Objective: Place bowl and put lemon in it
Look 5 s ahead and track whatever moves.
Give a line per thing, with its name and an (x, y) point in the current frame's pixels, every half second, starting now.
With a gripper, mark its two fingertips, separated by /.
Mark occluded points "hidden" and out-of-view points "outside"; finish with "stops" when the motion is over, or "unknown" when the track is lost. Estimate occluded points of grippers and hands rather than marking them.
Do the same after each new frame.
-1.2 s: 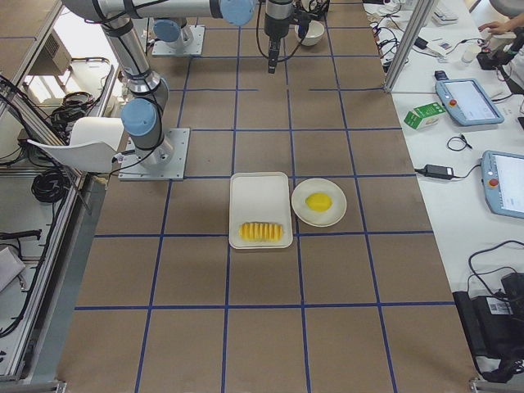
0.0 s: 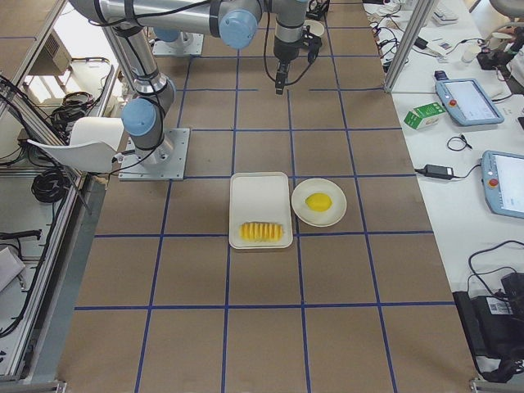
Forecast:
white bowl: (309, 33) (309, 33) (309, 33) (309, 33) (309, 33) (309, 33) (308, 30) (306, 28) (300, 42) (294, 59) (289, 74)
yellow lemon: (318, 202) (318, 202) (318, 202) (318, 202) (318, 202) (318, 202) (318, 202) (318, 202) (317, 191) (316, 179) (315, 163)
right gripper: (279, 94)/(279, 86) (295, 132)/(295, 123) (311, 170)/(310, 160) (320, 193)/(319, 183) (323, 202)/(321, 192) (326, 209)/(324, 198) (324, 208)/(322, 198) (321, 207)/(320, 197) (319, 196)/(318, 187) (318, 183)/(317, 174) (316, 168)/(315, 159)
left gripper: outside outside outside outside outside (307, 24)/(307, 20) (305, 23)/(305, 19) (304, 21)/(304, 18) (299, 35)/(299, 32) (293, 52)/(293, 49) (287, 67)/(287, 64)

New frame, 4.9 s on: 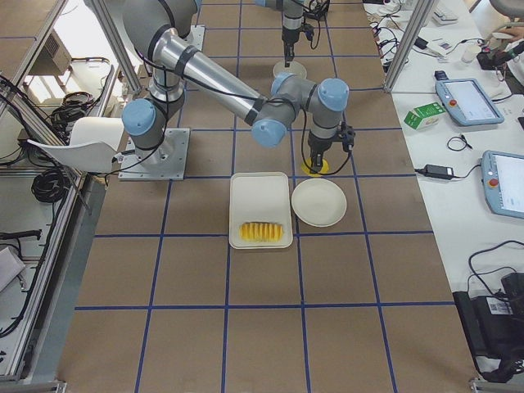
yellow lemon: (315, 167) (313, 126) (309, 93) (303, 78) (297, 77) (291, 76) (289, 78) (288, 80) stops
right gripper: (316, 172)/(315, 163) (314, 131)/(313, 122) (309, 97)/(309, 89) (302, 83)/(302, 75) (297, 82)/(297, 74) (292, 81)/(291, 73) (290, 81)/(289, 73) (289, 81)/(288, 74) (287, 82)/(287, 74) (286, 79)/(286, 71) (285, 76)/(285, 69)

